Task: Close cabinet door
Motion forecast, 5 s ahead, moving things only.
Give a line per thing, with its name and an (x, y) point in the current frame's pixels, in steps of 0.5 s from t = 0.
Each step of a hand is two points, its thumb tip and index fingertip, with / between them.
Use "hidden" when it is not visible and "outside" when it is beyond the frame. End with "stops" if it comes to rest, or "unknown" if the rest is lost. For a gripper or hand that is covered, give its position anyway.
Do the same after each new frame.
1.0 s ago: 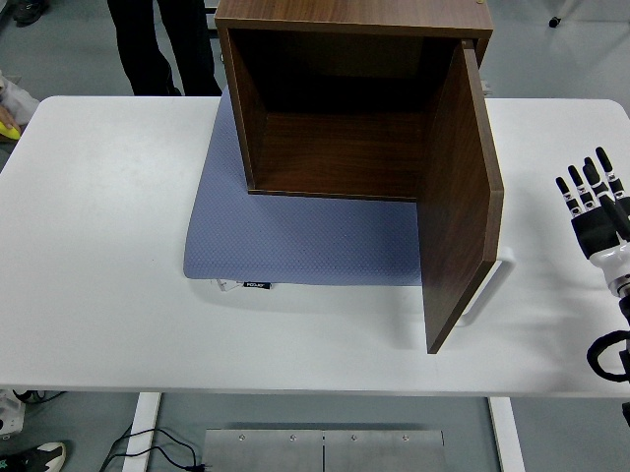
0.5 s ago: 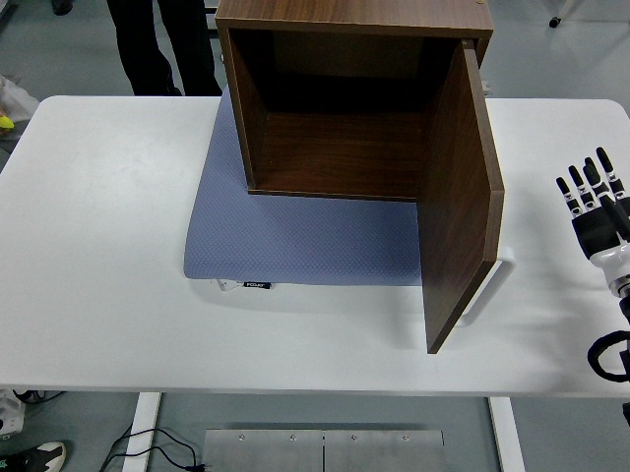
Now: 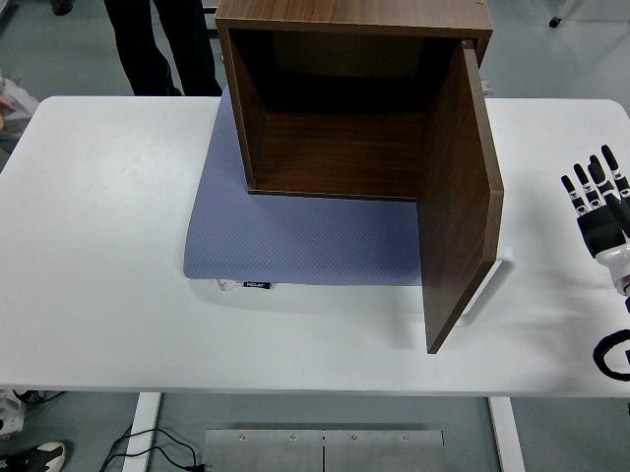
wooden cabinet door with white handle: (459, 197) (459, 197) (459, 197) (459, 197) (459, 197) (459, 197) (459, 197) (459, 197) (450, 197) (414, 183) (371, 155)
black and white robot hand: (593, 164)/(604, 147) (593, 164)/(605, 147) (607, 171)/(621, 151) (628, 195)/(628, 171) outside (628, 287)/(628, 236) (576, 317)/(572, 263) (524, 292)/(520, 236) (484, 272)/(482, 218) (423, 257)/(423, 204) (378, 242)/(372, 189)

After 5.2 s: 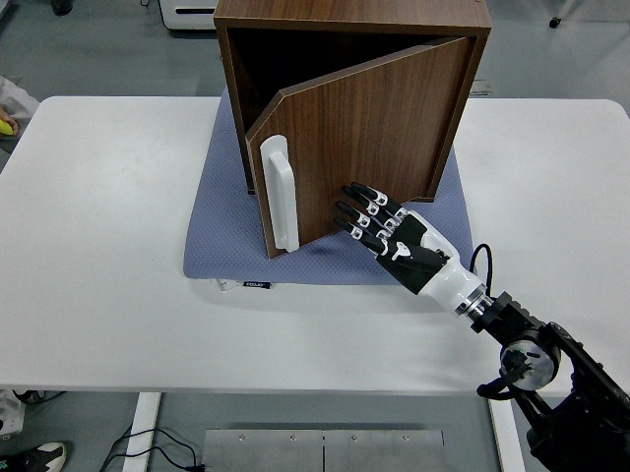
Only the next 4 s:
wooden cabinet door with white handle: (354, 144) (349, 133) (350, 115) (350, 113) (350, 113) (354, 109) stops
black and white robot hand: (360, 237)/(352, 184) (354, 225)/(344, 174) (358, 192)/(353, 144) (368, 174)/(369, 130) (375, 171)/(380, 131) (371, 171)/(372, 128) (388, 213)/(381, 162) (455, 224)/(450, 174) (504, 213)/(502, 165)

